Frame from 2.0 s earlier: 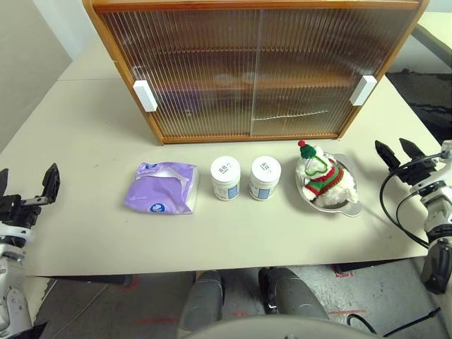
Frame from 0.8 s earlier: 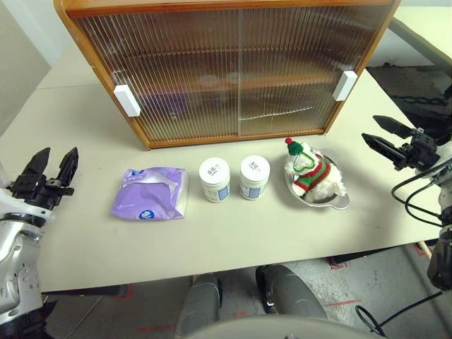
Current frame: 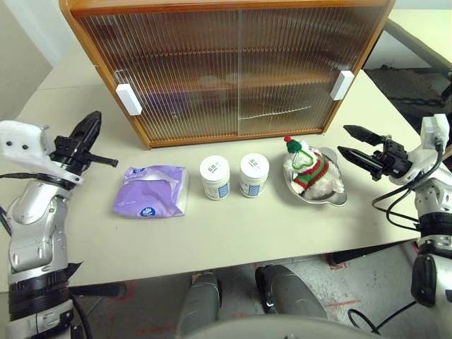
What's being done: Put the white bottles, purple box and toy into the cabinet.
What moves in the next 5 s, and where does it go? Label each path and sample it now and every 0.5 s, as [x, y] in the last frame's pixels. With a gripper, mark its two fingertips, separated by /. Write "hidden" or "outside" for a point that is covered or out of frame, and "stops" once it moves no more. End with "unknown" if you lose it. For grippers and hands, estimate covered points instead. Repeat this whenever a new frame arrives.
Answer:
ribbed glass sliding door with white handle: [176, 73] [174, 75] [171, 77] [170, 78] [180, 78] [202, 76] [237, 74] [261, 73] [260, 73] [249, 73] [245, 73]
purple tissue pack: [152, 192] [150, 192] [149, 192] [148, 193] [149, 192] [151, 191] [156, 189] [156, 190] [150, 193] [143, 198] [139, 201]
white bottle with blue label: [215, 178] [213, 177] [211, 176] [209, 177] [211, 176] [213, 176] [217, 175] [217, 175] [212, 177] [206, 179] [202, 181]
white bottle with blue label: [254, 175] [251, 174] [248, 173] [246, 172] [247, 172] [250, 172] [254, 172] [254, 172] [249, 173] [242, 174] [240, 176]
left gripper: [96, 112]/[100, 112] [106, 107]/[111, 108] [117, 103]/[121, 105] [112, 101]/[116, 102] [122, 103]/[126, 104] [150, 93]/[154, 95] [187, 90]/[191, 93] [213, 97]/[215, 100] [203, 93]/[207, 95] [127, 124]/[146, 131] [99, 175]/[121, 172]
right gripper: [338, 147]/[343, 126] [334, 149]/[339, 128] [330, 150]/[336, 129] [328, 150]/[335, 129] [326, 151]/[332, 129] [324, 152]/[329, 130] [319, 150]/[324, 128] [320, 147]/[323, 124] [321, 151]/[326, 129] stops

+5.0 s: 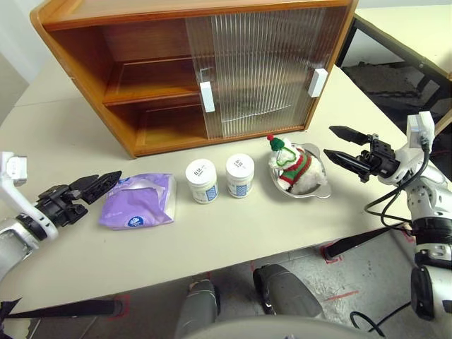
ribbed glass sliding door with white handle: [245, 73] [238, 75] [240, 74] [247, 73] [251, 73] [254, 73] [256, 71] stops
purple tissue pack: [139, 201] [133, 203] [128, 150] [153, 93] [162, 80] [172, 67] [177, 60] [182, 59] [184, 58] [182, 55] [180, 54]
white bottle with blue label: [202, 181] [197, 182] [198, 182] [204, 179] [206, 178] [208, 177] stops
white bottle with blue label: [240, 176] [234, 176] [236, 176] [241, 174] [243, 174] [245, 173] [246, 173] stops
left gripper: [99, 175]/[121, 172] [117, 209]/[121, 207] [110, 157]/[114, 155] [135, 105]/[139, 102] [142, 83]/[147, 81] [149, 62]/[155, 59] [154, 56]/[162, 54] [158, 67]/[166, 67] [167, 78]/[170, 79] [172, 63]/[176, 64] [182, 62]/[189, 66]
right gripper: [323, 150]/[329, 127] [323, 147]/[330, 124] [321, 149]/[326, 126] [322, 153]/[327, 129] [322, 155]/[327, 131] [321, 157]/[327, 133] stops

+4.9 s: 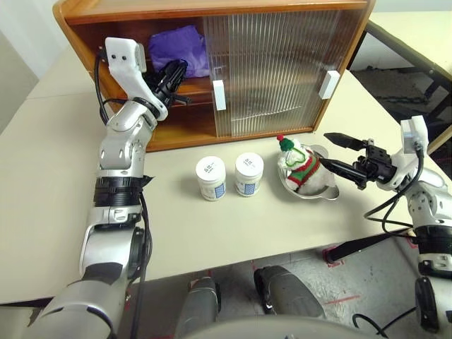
white bottle with blue label: [211, 179] [212, 178] [209, 178] [207, 179] [207, 179] [206, 179] [206, 176] [174, 139] [169, 122] [173, 117] [178, 111]
left gripper: [183, 60]/[187, 62] [176, 67]/[199, 80] [173, 105]/[198, 125] [178, 141]/[199, 162] [183, 167]/[203, 190] [194, 176]/[212, 196] [201, 176]/[220, 193] [168, 143]/[192, 150] [162, 127]/[187, 131] [165, 123]/[189, 125] [168, 115]/[193, 118]

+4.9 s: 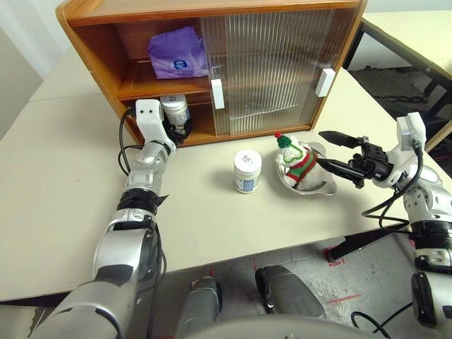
ribbed glass sliding door with white handle: [256, 71] [255, 71] [254, 71] [253, 71] [254, 71] [254, 71] [250, 71] [245, 71] [243, 71] [233, 72] [235, 72]
purple tissue pack: [179, 54] [177, 54] [176, 55] [176, 56] [177, 56] [175, 55] [172, 56] [168, 57] [165, 58] [155, 60] [155, 59]
white bottle with blue label: [177, 111] [184, 110] [189, 109] [190, 110] [190, 110] [189, 110] [189, 110] [196, 109] [204, 109] [200, 111] [201, 110]
white bottle with blue label: [247, 171] [246, 171] [246, 171] [246, 171] [246, 171] [246, 171] [243, 171] [240, 171] [239, 171] [234, 172] [236, 173]
left gripper: [167, 116]/[191, 118] [170, 112]/[199, 116] [170, 114]/[203, 119] [171, 121]/[194, 125] [174, 120]/[179, 120] [171, 112]/[175, 113] [171, 111]/[175, 112] [182, 110]/[186, 111] [191, 107]/[195, 109] [170, 133]/[185, 136] [178, 164]/[198, 178]

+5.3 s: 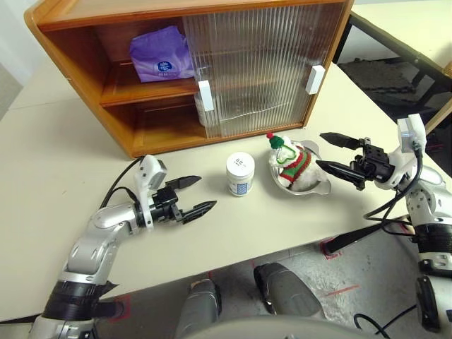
white bottle with blue label: [240, 174] [241, 173] [246, 172] [234, 167] [189, 139] [178, 123] [177, 117] [176, 113] stops
left gripper: [201, 177]/[217, 201] [228, 177]/[242, 203] [240, 173]/[251, 193] [226, 169]/[242, 186] [181, 146]/[202, 155] [169, 133]/[192, 138] [166, 127]/[190, 130] [166, 122]/[189, 125] [164, 121]/[189, 125] [159, 124]/[188, 128] [175, 130]/[203, 133]

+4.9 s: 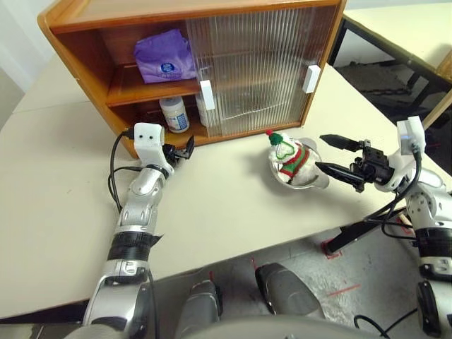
ribbed glass sliding door with white handle: [244, 71] [251, 70] [247, 70] [243, 70] [218, 73] [181, 81] [161, 85] [150, 88] [158, 84] stops
left gripper: [157, 133]/[193, 136] [231, 118]/[235, 120] [232, 95]/[236, 97] [217, 82]/[221, 83] [194, 86]/[198, 88] [157, 90]/[162, 91] [130, 93]/[135, 95] [114, 97]/[119, 98] [126, 100]/[160, 114] [165, 148]/[189, 171] [168, 147]/[190, 173]
right gripper: [315, 163]/[319, 136] [314, 162]/[319, 136] [313, 161]/[318, 135] [312, 160]/[316, 133] [312, 159]/[316, 132] [311, 158]/[316, 131] [310, 157]/[315, 130] [308, 157]/[311, 129] [309, 157]/[311, 130] [324, 117]/[326, 114] [331, 99]/[332, 96]

